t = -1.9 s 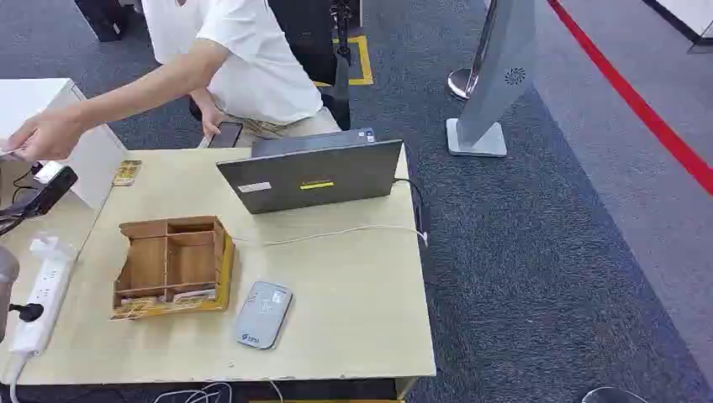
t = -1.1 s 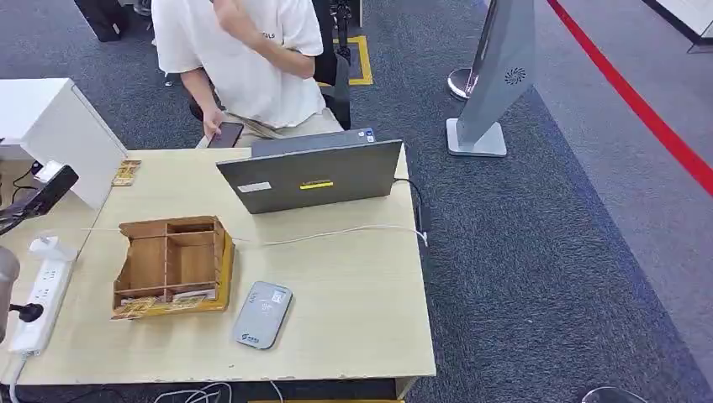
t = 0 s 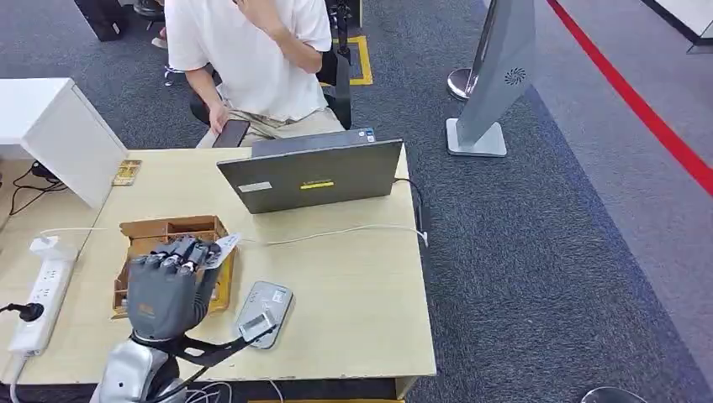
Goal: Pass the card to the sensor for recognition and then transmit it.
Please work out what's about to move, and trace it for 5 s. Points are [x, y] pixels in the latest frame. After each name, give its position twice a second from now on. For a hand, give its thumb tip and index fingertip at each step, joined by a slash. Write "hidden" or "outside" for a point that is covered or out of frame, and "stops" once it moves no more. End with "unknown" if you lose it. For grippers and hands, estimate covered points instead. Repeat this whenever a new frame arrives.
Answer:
white card: [221, 250] [234, 277] [261, 282] [272, 286] [269, 273] [265, 237] [254, 200] [96, 50] [106, 83] [153, 132] [215, 172]
grey robot hand: [215, 258]/[214, 247] [230, 284]/[228, 274] [258, 288]/[259, 277] [270, 291]/[270, 281] [268, 276]/[268, 266] [262, 242]/[262, 232] [250, 207]/[248, 197] [90, 55]/[84, 36] [93, 87]/[84, 50] [134, 129]/[121, 70] [200, 207]/[179, 139]
human hand on the right: [237, 2]/[235, 0] [238, 2]/[233, 0] [248, 1]/[243, 0] [242, 2]/[237, 0] [239, 3]/[235, 0] [237, 3]/[233, 0] [234, 71]/[224, 87] [128, 31]/[126, 85] [126, 72]/[124, 96] [162, 120]/[160, 128] [224, 145]/[220, 153]

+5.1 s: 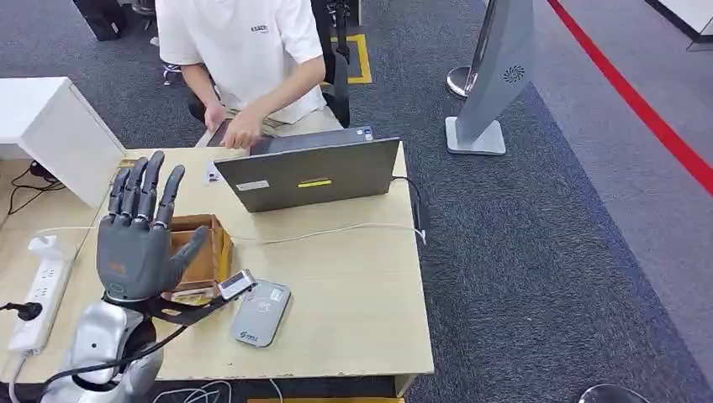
yellow patterned card: hidden [138, 306] [138, 306] [138, 306] [138, 306] [138, 306] hidden hidden hidden hidden [185, 292]
grey robot hand: [204, 229]/[180, 166] [207, 331]/[189, 282] [208, 372]/[208, 305] [208, 355]/[211, 292] [204, 338]/[205, 277] [195, 324]/[193, 264] [184, 319]/[180, 258] [178, 314]/[173, 258] [179, 307]/[177, 269] [180, 301]/[181, 281] [182, 297]/[183, 284]
human hand on the right: [227, 140]/[223, 146] [305, 130]/[312, 136] [329, 129]/[335, 135] stops

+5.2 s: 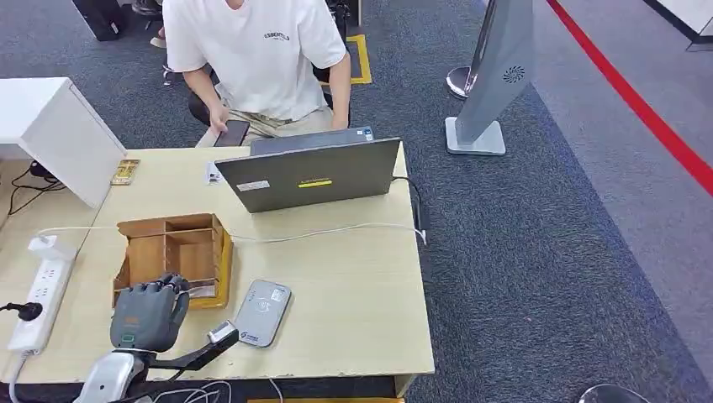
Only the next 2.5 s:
yellow patterned card: [185, 292] [200, 277] [176, 213] [138, 68] [152, 85] [180, 147]
grey robot hand: [183, 296]/[183, 284] [196, 284]/[195, 272] [170, 222]/[167, 212] [139, 76]/[133, 59] [153, 93]/[140, 54] [178, 155]/[158, 91]
human hand on the right: [333, 128]/[340, 135] [333, 128]/[340, 135] [229, 101]/[230, 131] [146, 43]/[142, 58] [154, 73]/[152, 84] [184, 126]/[184, 139]

